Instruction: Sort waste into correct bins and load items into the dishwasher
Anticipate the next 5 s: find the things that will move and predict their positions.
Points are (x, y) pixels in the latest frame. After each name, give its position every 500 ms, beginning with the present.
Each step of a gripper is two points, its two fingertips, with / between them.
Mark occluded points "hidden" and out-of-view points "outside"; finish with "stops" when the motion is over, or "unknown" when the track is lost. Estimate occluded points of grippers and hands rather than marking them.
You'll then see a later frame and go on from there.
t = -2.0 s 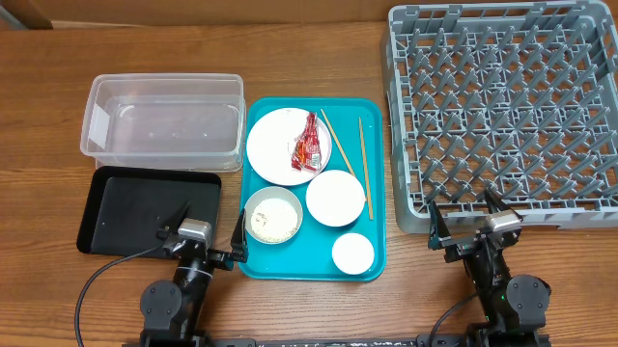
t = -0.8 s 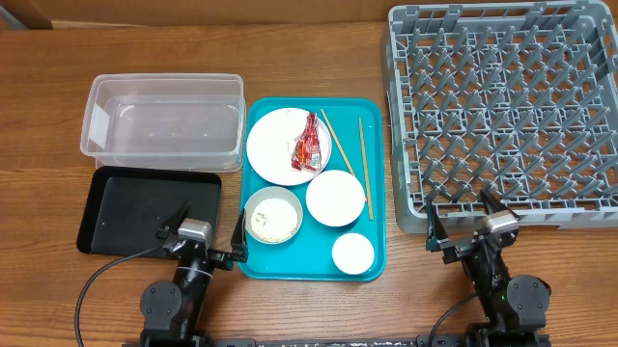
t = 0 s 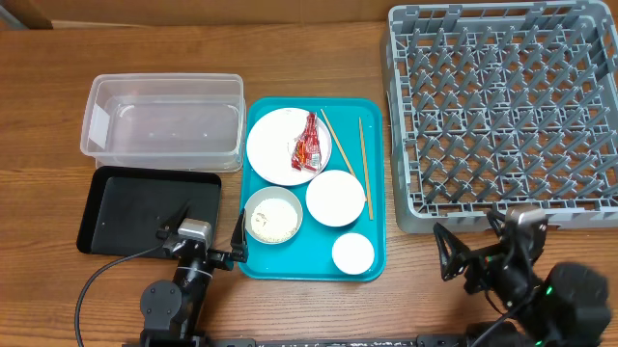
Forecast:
small white cup: (353, 254) (353, 254) (353, 254) (353, 254) (353, 254) (353, 254) (353, 254) (353, 254) (349, 254) (324, 187) (321, 183)
robot's left gripper: (193, 200)/(243, 210) (193, 200)/(243, 210) (193, 200)/(243, 210) (193, 200)/(243, 210) (225, 203)/(267, 224) (236, 207)/(272, 221) (283, 204)/(305, 209) (321, 253)/(350, 265) (332, 248)/(332, 248) (307, 187)/(307, 187) (303, 180)/(303, 180)
robot's right gripper: (435, 225)/(487, 212) (409, 212)/(449, 196) (353, 244)/(398, 234) (356, 235)/(405, 228) (352, 223)/(400, 216) (349, 209)/(397, 206) (381, 179)/(427, 192) (382, 181)/(427, 192) (382, 182)/(427, 193) (358, 184)/(395, 180) (311, 202)/(326, 173)

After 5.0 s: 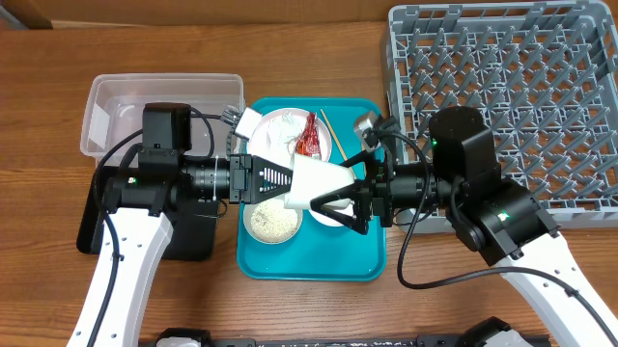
small white cup: (321, 183) (332, 171) (434, 174) (430, 185) (433, 198) stops
grey-white bowl: (273, 215) (273, 215) (273, 215) (273, 215) (273, 215) (273, 215) (270, 225) (232, 203) (209, 191) (199, 185) (194, 184)
white rice: (273, 220) (273, 220) (273, 220) (273, 220) (273, 220) (273, 220) (270, 230) (229, 211) (197, 223) (187, 223) (185, 222)
robot's left gripper: (303, 180)/(303, 180) (302, 180)/(304, 181) (294, 181)/(306, 179) (292, 184)/(305, 181) (287, 217)/(315, 222) (290, 223)/(304, 226) (297, 231)/(297, 232) (254, 192)/(254, 192) (209, 179)/(209, 179) (191, 170)/(191, 170) (190, 176)/(190, 176)
robot's right gripper: (311, 202)/(326, 173) (331, 188)/(344, 172) (428, 190)/(456, 198) (428, 184)/(473, 200) (413, 157)/(456, 164) (403, 163)/(442, 168) stops

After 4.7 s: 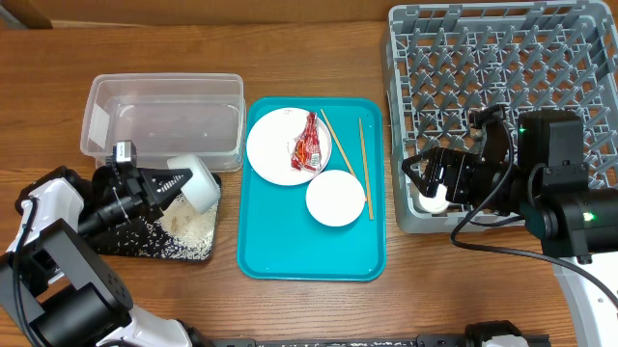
grey-white bowl: (195, 183) (193, 185) (210, 196) (244, 216) (262, 227) (276, 237) (287, 245) stops
red wrapper: (306, 145) (306, 145) (306, 145) (306, 145) (306, 145) (306, 145) (308, 145) (313, 148) (309, 148) (219, 114) (204, 139)
robot's left gripper: (190, 172)/(190, 172) (195, 181)/(195, 181) (215, 191)/(215, 191) (275, 217)/(275, 217) (299, 241)/(314, 243) (271, 142)/(308, 141) (296, 142)/(317, 145) (298, 153)/(320, 157) (304, 158)/(304, 158) (195, 114)/(213, 109) (252, 117)/(278, 117)

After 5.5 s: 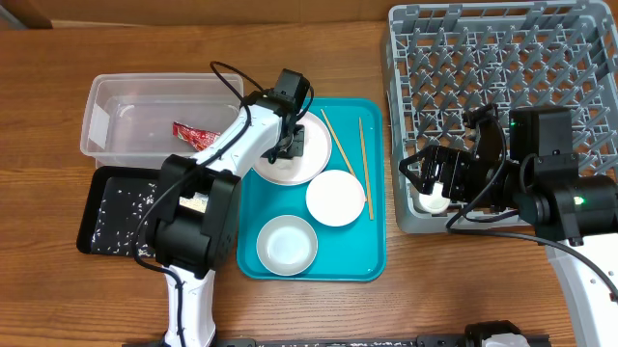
red wrapper: (201, 138) (202, 139) (193, 143) hidden hidden (180, 145) stops
crumpled white napkin: (283, 149) (229, 137) hidden hidden hidden (175, 122) stops
robot's left gripper: (279, 151)/(282, 151) (229, 101)/(230, 101) (174, 131)/(211, 124) (174, 147)/(239, 150) (175, 146)/(240, 149) (141, 141)/(209, 138) (167, 184)/(225, 187) (186, 199)/(237, 203) (191, 204)/(241, 207) stops
robot's right gripper: (400, 167)/(440, 174) (400, 167)/(440, 174) (403, 164)/(444, 171) (408, 146)/(452, 152) (407, 145)/(451, 152) (407, 145)/(452, 151) (407, 145)/(452, 151) (407, 145)/(452, 151) (407, 145)/(452, 151) (406, 146)/(449, 152) (355, 202)/(391, 198)

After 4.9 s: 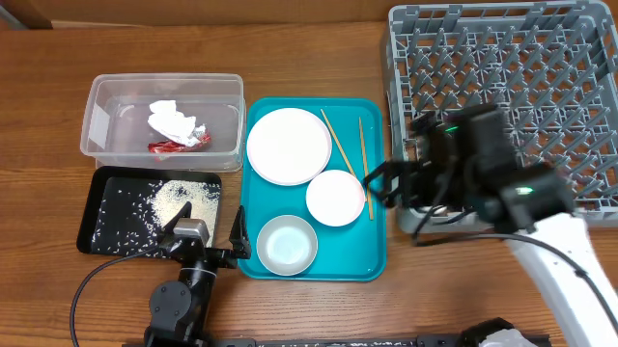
grey-white bowl: (287, 245) (287, 245) (286, 246) (285, 247) (283, 247) (283, 247) (283, 247) (283, 247) (283, 247) (289, 235) (306, 207)
pale pink bowl: (335, 198) (335, 198) (333, 202) (341, 194) (389, 131) (546, 70) (537, 92) (518, 104) (490, 114) (470, 128) (470, 128)
robot's right gripper: (363, 187)/(399, 184) (343, 199)/(377, 194) (346, 199)/(370, 196) (361, 208)/(361, 208) (441, 128)/(441, 128) (572, 101)/(572, 101) (553, 113)/(553, 113) (531, 121)/(531, 121) (473, 125)/(495, 124) (350, 152)/(383, 143) (305, 237)/(328, 231)

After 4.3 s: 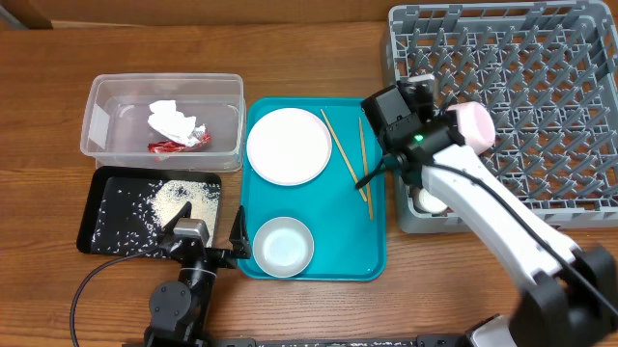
grey-white bowl: (283, 247) (299, 218) (316, 190) (395, 101) (555, 83) (587, 101) (572, 106) (538, 119) (520, 127) stops
large white plate: (289, 147) (289, 147) (289, 147) (289, 147) (289, 147) (289, 147) (289, 147) (289, 147) (289, 147) (289, 147) (310, 126)
robot's right gripper: (420, 129)/(454, 124) (307, 214)/(333, 204) (316, 245)/(316, 245) (431, 105)/(431, 105) (593, 112)/(593, 112) (603, 128)/(603, 128) (580, 126)/(581, 126) (527, 120)/(546, 124) (405, 121)/(435, 123) (305, 167)/(330, 164) (316, 168)/(321, 170)

